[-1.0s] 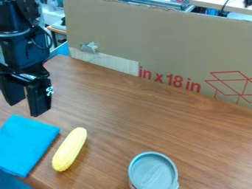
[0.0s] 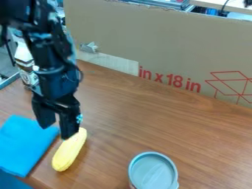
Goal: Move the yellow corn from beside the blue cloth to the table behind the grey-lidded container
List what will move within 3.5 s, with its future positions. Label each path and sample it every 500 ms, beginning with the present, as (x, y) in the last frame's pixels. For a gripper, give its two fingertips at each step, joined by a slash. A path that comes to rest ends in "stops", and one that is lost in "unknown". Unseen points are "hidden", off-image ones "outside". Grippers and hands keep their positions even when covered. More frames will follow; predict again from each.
yellow corn cob: (70, 149) (69, 149) (66, 148) (78, 143) (114, 120) (133, 114) (136, 121) (137, 122)
black robot gripper: (48, 126)/(67, 138) (57, 137)/(76, 149) (59, 148)/(77, 159) (72, 142)/(88, 153) (109, 120)/(123, 131) (127, 115)/(141, 125) (128, 123)/(146, 133) (119, 117)/(139, 129)

